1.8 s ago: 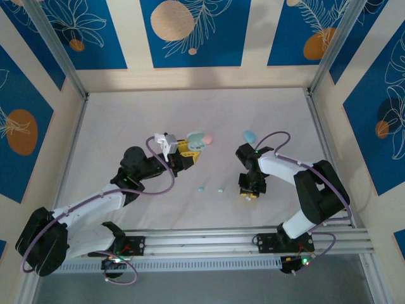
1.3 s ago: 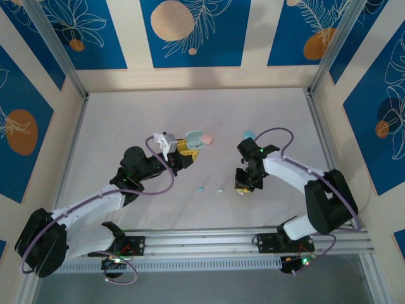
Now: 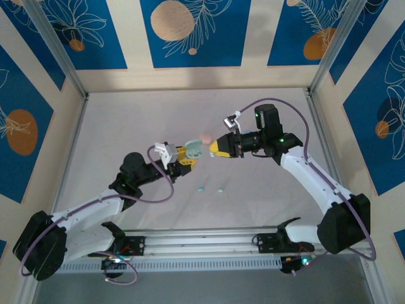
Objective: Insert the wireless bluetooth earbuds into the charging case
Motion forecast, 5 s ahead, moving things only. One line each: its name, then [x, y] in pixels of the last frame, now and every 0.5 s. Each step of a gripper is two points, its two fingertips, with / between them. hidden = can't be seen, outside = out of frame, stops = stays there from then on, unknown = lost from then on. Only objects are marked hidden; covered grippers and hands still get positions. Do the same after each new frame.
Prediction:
mint green charging case: [194, 149] [195, 149] [196, 149] [196, 149] [196, 149] [196, 148] [197, 147] [197, 146] [197, 146] [194, 144] [185, 141]
mint green earbud: [212, 154] [208, 154] [203, 153] [201, 153] [200, 153] [199, 153] [200, 152] [200, 151] [200, 150] [197, 148] [189, 145]
robot's left gripper: [193, 152]/[196, 159] [196, 153]/[198, 159] [196, 152]/[199, 159] [196, 152]/[199, 159] [196, 151]/[199, 158] [196, 151]/[199, 157] [196, 150]/[199, 156] [196, 150]/[199, 156] [196, 149]/[199, 156] [195, 148]/[198, 155] [182, 143]/[186, 149]
robot's right gripper: [210, 150]/[211, 151] [202, 148]/[203, 148] [200, 149]/[201, 149] [201, 149]/[203, 148] [200, 148]/[203, 147] [200, 147]/[205, 146] [202, 148]/[205, 147] [201, 144]/[207, 143] [204, 144]/[206, 144] [202, 146]/[204, 146] [228, 142]/[233, 144]

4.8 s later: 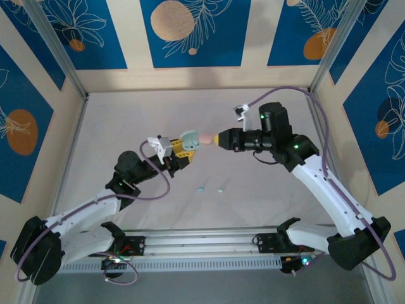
mint green charging case: [190, 141] [177, 141] [178, 143] [180, 144] [180, 144] [180, 144] [181, 144] [181, 144] [183, 145] [191, 149] [196, 149]
mint green earbud: [194, 145] [182, 144] [183, 145] [185, 146] [185, 146] [185, 146] [185, 146] [186, 146] [188, 147] [195, 153] [199, 153]
mint green earbud: [221, 190] [221, 190] [221, 190] [220, 191] [220, 191] [220, 191] [221, 191] [221, 190] [219, 181] [211, 157] [197, 151]
robot's left gripper: [190, 144]/[193, 150] [177, 144]/[181, 150] [177, 146]/[182, 152] [179, 146]/[184, 152] [180, 147]/[184, 152] [180, 146]/[184, 152] [180, 146]/[184, 152] [180, 146]/[184, 152] [181, 147]/[186, 153] [191, 153]/[195, 158] [195, 151]/[198, 157]
robot's right gripper: [215, 139]/[219, 139] [218, 170]/[225, 171] [211, 181]/[220, 181] [214, 186]/[222, 186] [216, 191]/[224, 190] [216, 186]/[224, 184] [216, 188]/[222, 187] [218, 188]/[222, 187] [216, 176]/[219, 176] [210, 150]/[212, 150] [196, 147]/[198, 148]

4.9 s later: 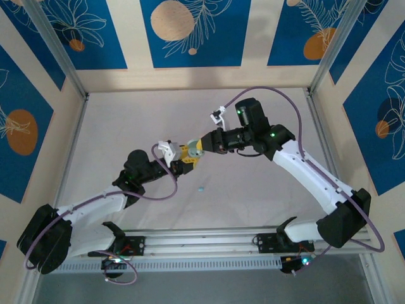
mint green charging case: [196, 149] [196, 148] [196, 148] [195, 148] [195, 147] [194, 146] [195, 146] [195, 147] [194, 145] [196, 143] [206, 143]
robot's left gripper: [195, 151]/[198, 157] [195, 151]/[198, 157] [195, 151]/[198, 157] [195, 150]/[198, 156] [195, 150]/[198, 156] [194, 149]/[197, 155] [193, 148]/[197, 155] [193, 146]/[197, 153] [194, 143]/[197, 150] [192, 140]/[199, 153] [182, 139]/[194, 153]
robot's right gripper: [198, 147]/[200, 147] [192, 146]/[194, 147] [190, 147]/[193, 147] [190, 147]/[194, 147] [190, 146]/[195, 146] [198, 142]/[203, 141] [194, 129]/[201, 130] [196, 144]/[202, 145] [196, 145]/[197, 147] [197, 143]/[198, 146] [209, 137]/[211, 139]

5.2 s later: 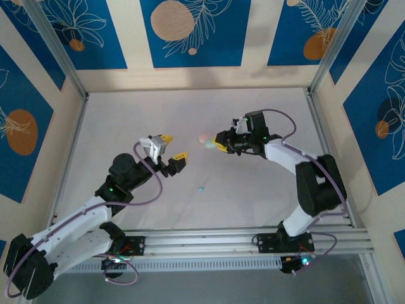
blue charging case: hidden hidden hidden hidden [249, 136] [248, 137] [245, 138] [241, 141] [216, 136] [208, 145] [205, 145]
robot's left gripper: [173, 138]/[187, 152] [167, 143]/[183, 155] [168, 144]/[184, 156] [170, 145]/[185, 157] [173, 142]/[191, 155] [174, 143]/[192, 157] [175, 143]/[192, 157] [173, 144]/[191, 156] [171, 135]/[184, 140] [188, 135]/[198, 140] [199, 143]/[206, 147]
robot's right gripper: [213, 141]/[216, 144] [213, 146]/[216, 149] [211, 146]/[216, 151] [223, 143]/[233, 148] [245, 123]/[256, 127] [242, 133]/[253, 135] [238, 139]/[249, 139] [239, 141]/[247, 140] [214, 141]/[219, 136] [203, 153]/[207, 144] [201, 153]/[204, 144]

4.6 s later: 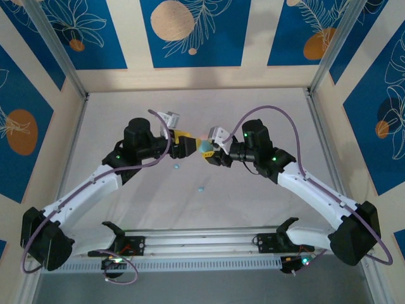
blue charging case: [206, 147] [205, 145] [204, 142] [205, 140] [206, 139] [206, 138] [206, 140] [205, 147] [203, 149] stops
robot's left gripper: [191, 136]/[200, 141] [200, 145]/[207, 148] [203, 143]/[206, 144] [203, 140]/[206, 139] [204, 139]/[206, 138] [204, 139]/[206, 138] [195, 139]/[202, 148] [194, 143]/[200, 160] [198, 145]/[202, 158] stops
robot's right gripper: [203, 153]/[206, 144] [200, 152]/[203, 143] [202, 151]/[207, 138] [209, 149]/[215, 134] [205, 145]/[209, 132] [204, 144]/[207, 133] [208, 144]/[209, 135] [208, 153]/[206, 145] [205, 154]/[204, 146] stops

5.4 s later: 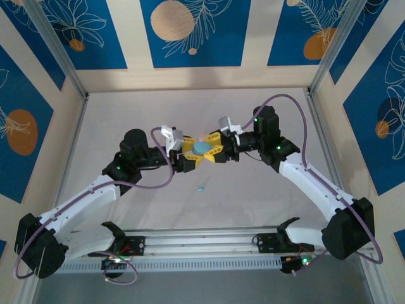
blue charging case: [202, 149] [203, 148] [203, 148] [203, 148] [202, 146] [199, 145] [196, 143] [190, 140] [186, 140] stops
robot's left gripper: [201, 146]/[203, 158] [201, 148]/[203, 156] [201, 148]/[203, 157] [201, 148]/[203, 155] [202, 149]/[203, 157] [200, 148]/[202, 155] [194, 147]/[197, 153] [189, 143]/[192, 150] [184, 143]/[187, 150] stops
robot's right gripper: [204, 153]/[203, 145] [205, 154]/[203, 146] [205, 155]/[203, 146] [205, 154]/[204, 144] [206, 143]/[207, 134] [208, 132]/[215, 120] [225, 147]/[239, 148] [219, 163]/[227, 166] [202, 177]/[208, 177] [191, 181]/[197, 180] [195, 187]/[201, 186]

